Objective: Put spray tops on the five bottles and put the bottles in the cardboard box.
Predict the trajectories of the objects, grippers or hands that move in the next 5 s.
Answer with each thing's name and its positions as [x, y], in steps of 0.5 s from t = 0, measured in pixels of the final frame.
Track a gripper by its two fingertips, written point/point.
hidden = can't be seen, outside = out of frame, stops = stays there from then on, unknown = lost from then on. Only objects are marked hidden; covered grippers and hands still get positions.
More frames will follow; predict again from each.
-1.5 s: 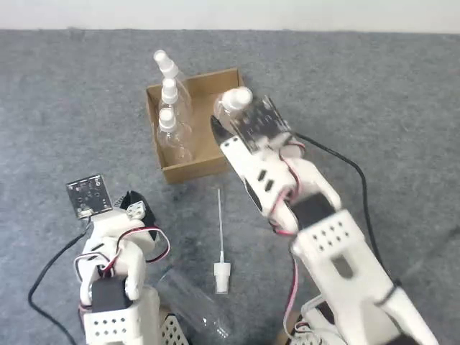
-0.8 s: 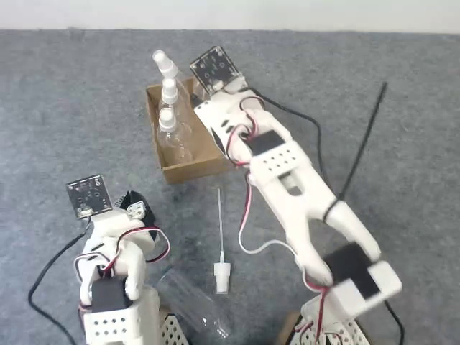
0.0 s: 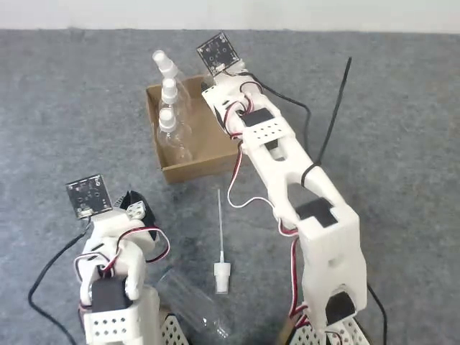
left gripper: [128, 192]/[132, 191] [128, 192]/[132, 191] [128, 192]/[132, 191] [128, 192]/[132, 191] [128, 192]/[132, 191] [128, 192]/[132, 191] [126, 192]/[130, 191] [120, 191]/[124, 190] [109, 190]/[113, 188] [100, 189]/[104, 188] [86, 187]/[90, 186]
right gripper: [203, 85]/[233, 75] [206, 87]/[235, 77] [208, 88]/[236, 78] [209, 92]/[239, 82] [210, 95]/[241, 85] [213, 99]/[245, 90] [212, 112]/[244, 101] [208, 136]/[239, 122] [210, 158]/[239, 142] [201, 206]/[226, 185] [190, 267]/[211, 240]

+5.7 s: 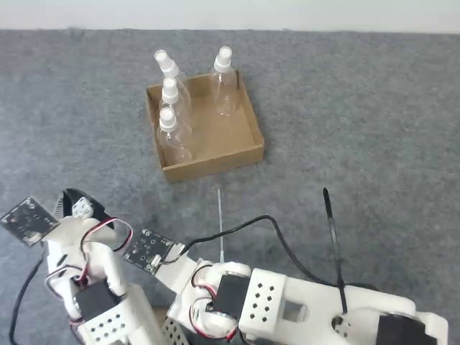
clear plastic bottle: [193, 303] hidden hidden [199, 257] [204, 236] [231, 215] [259, 194] [266, 192] [272, 190] [277, 193] [287, 192]
right gripper: [180, 313]/[197, 283] [180, 311]/[197, 285] [185, 293]/[204, 268] [175, 259]/[198, 236] [181, 235]/[210, 214] [212, 209]/[243, 199] [243, 183]/[275, 184] [252, 179]/[282, 185] [261, 176]/[289, 186] [267, 178]/[292, 192] [280, 175]/[300, 195]

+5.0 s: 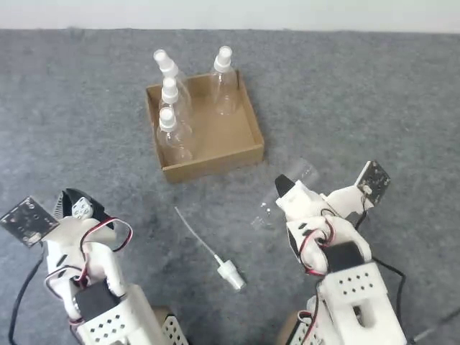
clear plastic bottle: [287, 192] [293, 195] [300, 196] [303, 196] [303, 197] [304, 198] [304, 198] hidden hidden hidden [318, 214]
right gripper: [280, 175]/[300, 195] [287, 177]/[305, 200] [290, 179]/[307, 204] [291, 179]/[310, 208] [286, 179]/[314, 207] [282, 191]/[319, 200] [285, 208]/[320, 191] [292, 219]/[313, 189] [298, 226]/[303, 190] [299, 228]/[303, 191] [301, 226]/[310, 192]

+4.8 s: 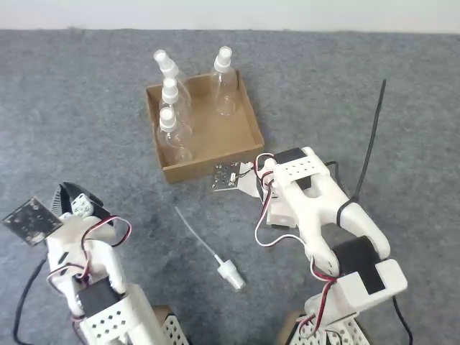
clear plastic bottle: [316, 214] [321, 215] [325, 216] [326, 216] [328, 217] [328, 217] [328, 217] [305, 207] hidden hidden hidden
right gripper: [300, 229]/[305, 193] [303, 222]/[318, 191] [305, 217]/[328, 190] [307, 219]/[328, 192] [312, 224]/[331, 198] [314, 226]/[330, 201] [313, 226]/[329, 202] [295, 221]/[313, 197] [264, 228]/[287, 206] [262, 229]/[287, 208] [268, 217]/[296, 200]

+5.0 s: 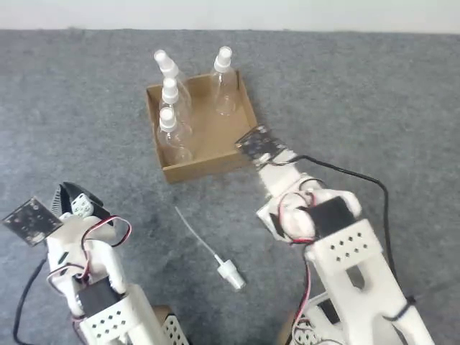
clear plastic bottle: hidden hidden hidden [309, 184] [318, 181] [327, 179] [337, 173] [354, 165] [365, 160] stops
left gripper: [60, 184]/[65, 182] [75, 180]/[80, 179] [91, 177]/[96, 175] [109, 178]/[114, 177] [131, 187]/[136, 188] [153, 196]/[159, 198] [180, 203]/[184, 208] [197, 225]/[199, 231] [205, 249]/[205, 259] [212, 255]/[211, 269] [219, 261]/[217, 278]
right gripper: [268, 217]/[296, 200] [274, 203]/[304, 189] [279, 188]/[312, 179] [286, 178]/[320, 172] [296, 174]/[330, 169] [306, 169]/[340, 167] [318, 164]/[351, 164] [336, 156]/[369, 160] [347, 152]/[380, 157] stops

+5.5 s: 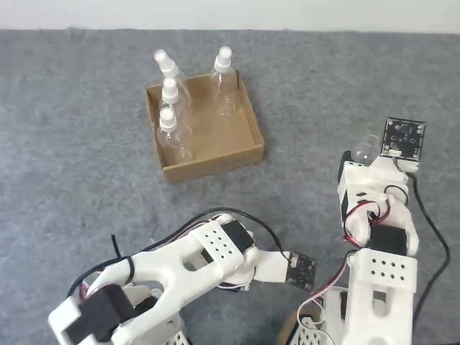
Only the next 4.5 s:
clear plastic bottle: [365, 160] [365, 160] [365, 160] [365, 160] [358, 162] [335, 166] [315, 174] [297, 183] [287, 185] [276, 189]
white spray top with tube: [206, 263] hidden hidden hidden [213, 246] [207, 230] [203, 218] [199, 210] [190, 198] [177, 184]
left gripper: [226, 267]/[223, 287] [226, 268]/[226, 283] [226, 260]/[229, 272] [223, 231]/[233, 239] [223, 220]/[234, 227] [215, 200]/[227, 204] [207, 187]/[220, 190] [199, 179]/[213, 182] [185, 169]/[201, 170] [165, 163]/[183, 161]
right gripper: [348, 151]/[380, 157] [348, 151]/[380, 157] [348, 151]/[380, 157] [347, 151]/[380, 157] [339, 153]/[373, 157] [315, 157]/[351, 157] [294, 165]/[331, 160] [274, 176]/[310, 164] [265, 181]/[300, 167] [254, 187]/[288, 171]

